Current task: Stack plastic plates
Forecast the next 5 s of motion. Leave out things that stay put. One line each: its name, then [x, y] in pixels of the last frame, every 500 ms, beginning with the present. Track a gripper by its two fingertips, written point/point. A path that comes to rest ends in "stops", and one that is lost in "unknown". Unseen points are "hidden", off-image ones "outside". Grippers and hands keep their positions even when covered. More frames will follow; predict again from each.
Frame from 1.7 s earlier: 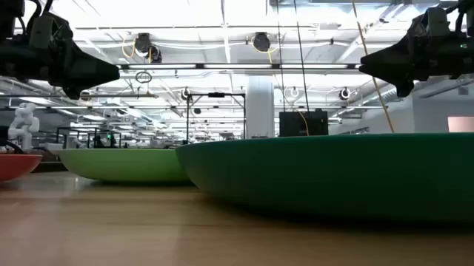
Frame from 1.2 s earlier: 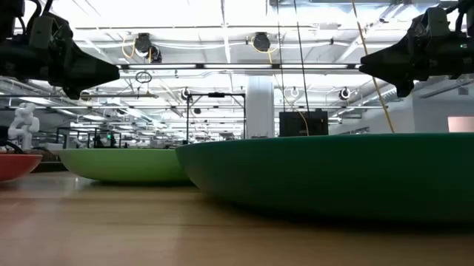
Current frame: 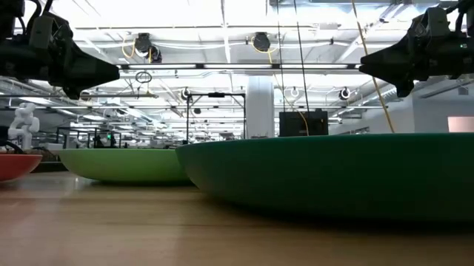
robot's left gripper: [120, 76]/[118, 70] [120, 76]/[118, 70] [120, 76]/[118, 70] [120, 76]/[118, 70] [119, 44]/[116, 32] [131, 48]/[129, 35] [170, 24]/[171, 13] [230, 32]/[234, 24] [272, 68]/[277, 63] [289, 106]/[295, 104] [282, 114]/[288, 112]
robot's right gripper: [362, 61]/[361, 68] [362, 61]/[361, 68] [362, 61]/[361, 68] [362, 56]/[361, 61] [364, 37]/[363, 44] outside outside outside outside outside outside

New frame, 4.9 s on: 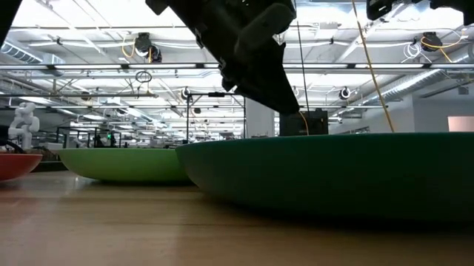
dark green plate: [355, 176] [355, 176] [355, 176] [356, 176] [358, 176] [359, 176] [360, 176] [368, 177] [376, 158] [340, 75] [210, 76]
robot's left gripper: [287, 109]/[293, 107] [280, 116]/[286, 114] [282, 116]/[284, 115] [279, 129]/[290, 129] [275, 147]/[286, 150] [276, 154]/[287, 155] [280, 164]/[290, 165] [292, 159]/[293, 159] [298, 130]/[298, 130] [281, 50]/[282, 50] [192, 65]/[193, 65]
robot's right gripper: outside outside outside outside outside/[350, 1] stops

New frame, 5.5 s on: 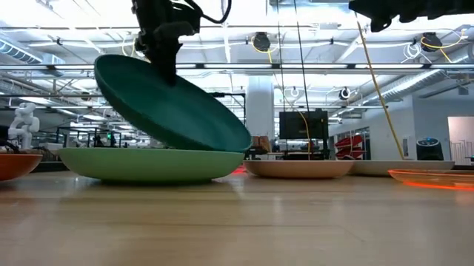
dark green plate: [172, 108] [161, 127] [153, 151] stops
robot's left gripper: [172, 83]/[173, 83] [171, 83]/[172, 83] [172, 77]/[173, 77] [167, 75]/[166, 74] [134, 75]/[131, 74] [141, 61]/[137, 62] [108, 42]/[103, 43] outside outside outside outside
robot's right gripper: [355, 0]/[349, 7] [355, 1]/[349, 7] [355, 1]/[349, 7] [355, 1]/[349, 7] [349, 3]/[345, 9] [328, 12]/[326, 19] [301, 15]/[299, 23] [296, 19]/[294, 26] [299, 26]/[297, 34] [301, 31]/[299, 38] [301, 31]/[299, 38]

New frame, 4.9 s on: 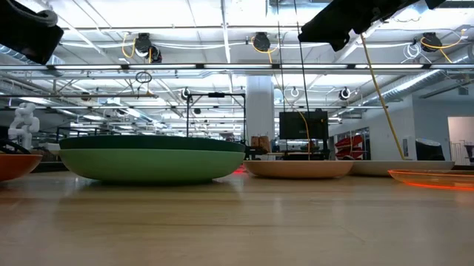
opaque red-orange plate: [9, 166] [9, 166] [8, 165] [8, 165] [9, 144] [10, 124] [10, 147] [10, 170] stops

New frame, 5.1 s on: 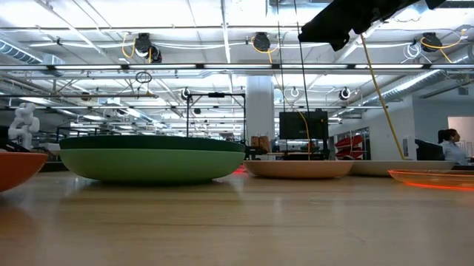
opaque red-orange plate: [10, 170] [12, 170] [17, 172] [35, 138] [58, 79] [98, 44] [162, 48] [170, 67] [164, 118] [165, 131] hidden
robot's left gripper: outside outside outside outside outside outside [113, 35]/[111, 35] [134, 52]/[133, 52] [141, 119]/[140, 119] [142, 123]/[139, 124] [140, 124]/[137, 124]
robot's right gripper: [301, 31]/[299, 38] [301, 31]/[299, 38] [301, 31]/[299, 38] [301, 31]/[299, 38] [301, 31]/[299, 38] [301, 31]/[299, 38] [301, 31]/[299, 38] [304, 37]/[301, 43] [308, 44]/[305, 50] stops

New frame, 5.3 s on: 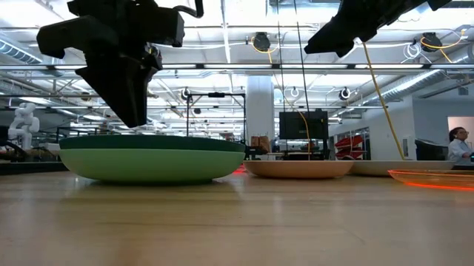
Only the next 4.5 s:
peach pink plate: [298, 168] [298, 168] [298, 168] [298, 168] [298, 168] [297, 168] [293, 168] [293, 168] [295, 153] [300, 160]
robot's left gripper: [143, 123]/[133, 125] [172, 106]/[158, 112] [199, 79]/[192, 80] [178, 58]/[175, 58] [160, 46]/[159, 45] [161, 44]/[160, 43] [159, 47]/[158, 45] [159, 47]/[158, 45] [162, 40]/[162, 38] [162, 41]/[162, 39]
robot's right gripper: [308, 44]/[305, 50] [303, 50]/[303, 57] [282, 70]/[286, 77] [257, 53]/[263, 60] [284, 108]/[289, 113] [322, 165]/[321, 162] [313, 164]/[314, 160] [298, 152]/[298, 148] [293, 170]/[295, 166] [289, 166]/[291, 162]

